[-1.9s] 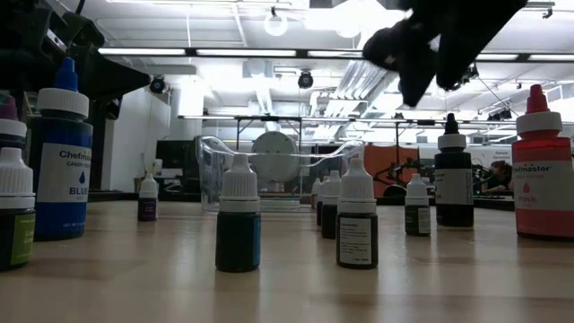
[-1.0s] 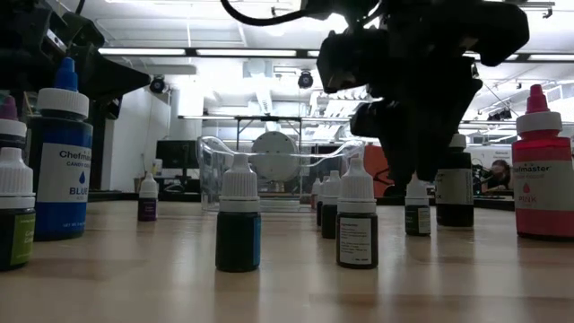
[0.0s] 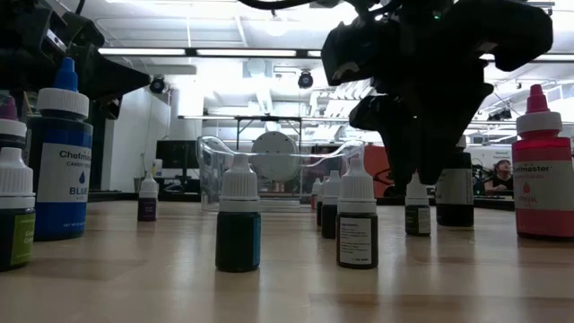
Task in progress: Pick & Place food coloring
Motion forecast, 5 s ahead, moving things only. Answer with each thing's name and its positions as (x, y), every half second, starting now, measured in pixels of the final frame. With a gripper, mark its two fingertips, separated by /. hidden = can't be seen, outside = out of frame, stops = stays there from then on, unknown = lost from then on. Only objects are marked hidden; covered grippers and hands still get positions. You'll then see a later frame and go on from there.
small green-labeled dropper bottle: (417, 205) (417, 205) (417, 205) (418, 205) (419, 205) (405, 179) (369, 114) (332, 48) (314, 91) (305, 149) (307, 174)
robot's right gripper: (426, 186)/(403, 189) (421, 190)/(400, 192) (426, 194)/(406, 196) (428, 195)/(412, 196) (423, 195)/(417, 196) (423, 193)/(418, 194) (405, 130)/(402, 133) (337, 35)/(337, 39) (316, 80)/(319, 81) (298, 148)/(302, 149) (305, 160)/(309, 161)

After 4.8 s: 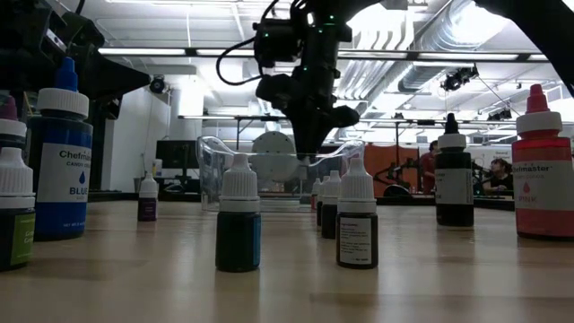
small green-labeled dropper bottle: (304, 172) (310, 176) (314, 179) (313, 183) (312, 188) (308, 194) stops
robot's right gripper: (304, 160)/(307, 161) (313, 161)/(318, 162) (311, 172)/(316, 173) (312, 177)/(317, 177) (310, 177)/(317, 177) (309, 177)/(318, 177) (299, 156)/(309, 157) (312, 103)/(317, 105) (332, 58)/(330, 69) (412, 20)/(390, 42) (505, 36)/(455, 74)

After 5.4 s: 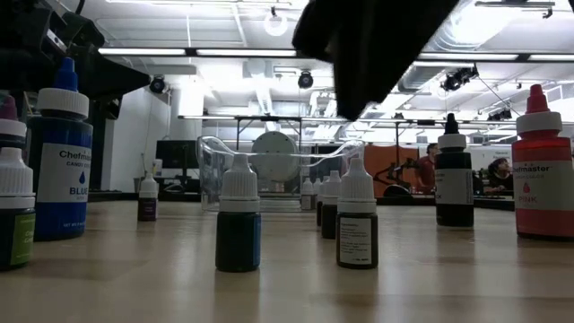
small white-labeled brown dropper bottle: (357, 214) (357, 214) (357, 214) (355, 209) (351, 201) (329, 159) (303, 23) (302, 47) (310, 93) (318, 139) (323, 173)
robot's right gripper: (373, 102)/(351, 115) (368, 153)/(354, 164) (372, 183)/(357, 192) (370, 201)/(356, 207) (363, 207)/(355, 210) (330, 145)/(327, 150) (309, 16)/(309, 22) (297, 45)/(298, 48) (300, 95)/(302, 97) (317, 149)/(320, 149) (321, 164)/(325, 164)

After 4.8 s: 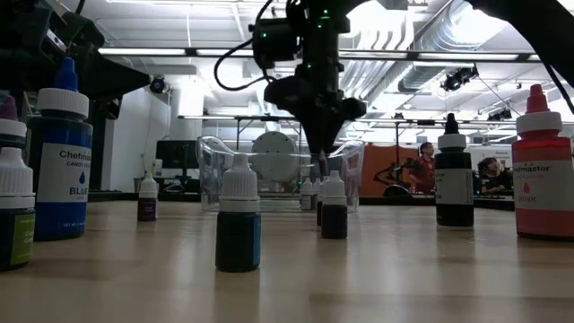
small white-labeled brown dropper bottle: (323, 167) (323, 178) (322, 183) (323, 187) (322, 191) stops
robot's right gripper: (320, 158)/(323, 159) (317, 171)/(321, 172) (319, 174)/(324, 174) (319, 178)/(324, 178) (318, 178)/(325, 178) (317, 176)/(324, 176) (314, 134)/(321, 136) (315, 85)/(320, 91) (361, 49)/(358, 59) (382, 65)/(378, 74) (338, 117)/(338, 123)

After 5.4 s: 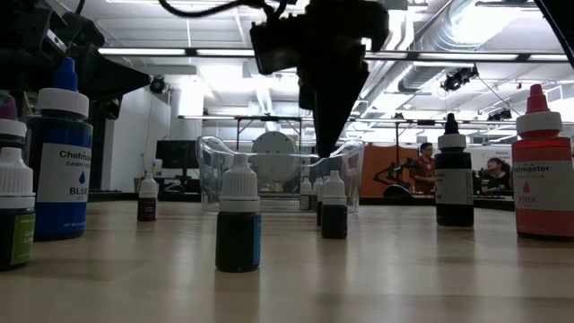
small dark dropper bottle: (326, 202) (326, 202) (326, 202) (326, 202) (326, 202) (326, 202) (325, 202) (319, 201) (314, 201) stops
robot's right gripper: (327, 152)/(325, 155) (331, 153)/(329, 158) (321, 190)/(323, 193) (328, 197)/(329, 198) (329, 190)/(330, 191) (329, 190)/(330, 191) (329, 190)/(330, 191) (328, 190)/(328, 190) (316, 164)/(316, 164) (320, 155)/(321, 156) (315, 173)/(316, 179)

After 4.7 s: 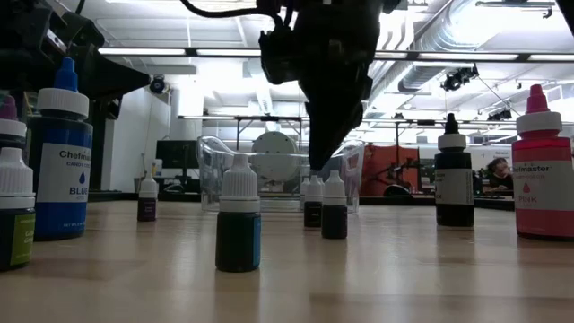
small dark dropper bottle: (314, 202) (314, 202) (314, 202) (314, 202) (313, 202) (309, 191) (302, 150) (294, 89) (302, 95) (322, 145) (334, 179)
robot's right gripper: (314, 164)/(315, 168) (315, 176)/(316, 181) (314, 194)/(315, 197) (315, 195)/(315, 197) (315, 195)/(315, 196) (313, 194)/(314, 194) (303, 148)/(304, 150) (290, 81)/(291, 83) (310, 80)/(311, 82) (320, 140)/(322, 140) (331, 166)/(334, 167)

